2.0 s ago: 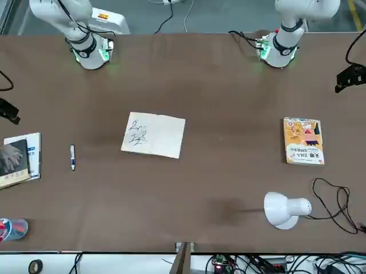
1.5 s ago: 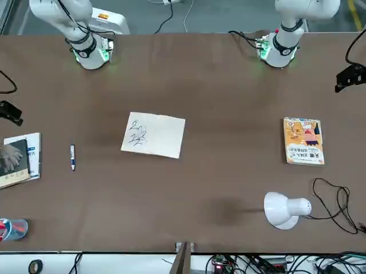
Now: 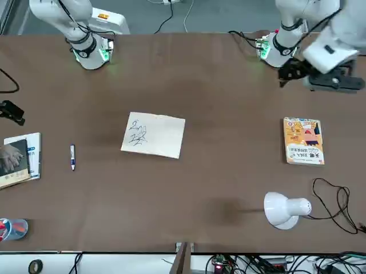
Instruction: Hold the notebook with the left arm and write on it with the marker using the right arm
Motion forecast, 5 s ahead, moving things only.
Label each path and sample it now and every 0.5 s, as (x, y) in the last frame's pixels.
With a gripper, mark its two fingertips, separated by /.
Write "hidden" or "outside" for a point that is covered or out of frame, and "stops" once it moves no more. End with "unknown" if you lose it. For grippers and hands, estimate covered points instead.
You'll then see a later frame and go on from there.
right gripper: (281, 87)/(317, 89) (248, 90)/(281, 91) (214, 94)/(244, 93) (188, 98)/(215, 97) (176, 108)/(201, 107) (171, 115)/(194, 114) (167, 122)/(189, 121) (164, 129)/(184, 128) (163, 133)/(183, 132) (164, 136)/(183, 135) (165, 139)/(183, 138)

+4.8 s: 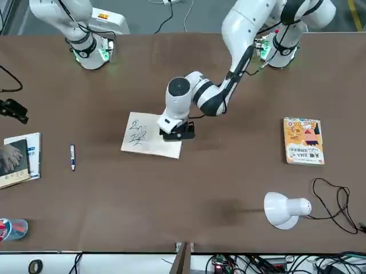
left gripper: (26, 123)/(0, 131) (26, 123)/(0, 131) (26, 123)/(0, 131) (26, 123)/(0, 131) (26, 123)/(0, 131) (26, 123)/(0, 131) (26, 123)/(0, 131) (25, 123)/(0, 131) (24, 124)/(0, 132) (22, 125)/(0, 133) (22, 131)/(0, 141)
right gripper: (165, 138)/(183, 136) (165, 141)/(183, 139) (166, 143)/(183, 142) (167, 145)/(184, 143) (168, 146)/(185, 144) stops

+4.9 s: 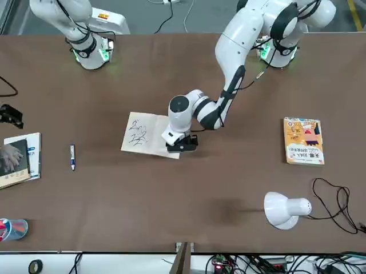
left gripper: (21, 128)/(0, 138) (30, 141)/(6, 153) (45, 150)/(22, 165) (60, 151)/(39, 165) (67, 149)/(48, 162) (72, 151)/(55, 164) (76, 150)/(59, 162) (79, 149)/(62, 159) stops

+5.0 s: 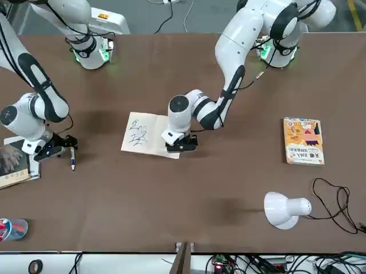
blue and white marker: (73, 158) (73, 158) (73, 158) (73, 158) (72, 158) (69, 158) (68, 159) (81, 156) (103, 148) (117, 138) (128, 131)
left gripper: (77, 150)/(60, 158) (81, 150)/(64, 158) (79, 150)/(63, 158) (79, 151)/(65, 157) (77, 152)/(67, 157) (73, 154)/(66, 157) (70, 155)/(66, 157) (83, 151)/(79, 152) (106, 144)/(103, 146) (119, 134)/(117, 136) (130, 127)/(129, 130)

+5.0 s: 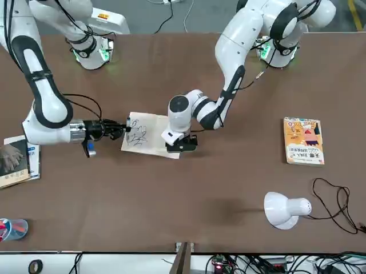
blue and white marker: (128, 131) (138, 128) (146, 127) (145, 128) (145, 129) (144, 130) (145, 130) stops
left gripper: (130, 127)/(129, 130) (140, 125)/(139, 128) (148, 125)/(147, 127) (147, 126)/(146, 128) (147, 127)/(146, 129) (147, 127)/(145, 130) (147, 127)/(146, 130) stops

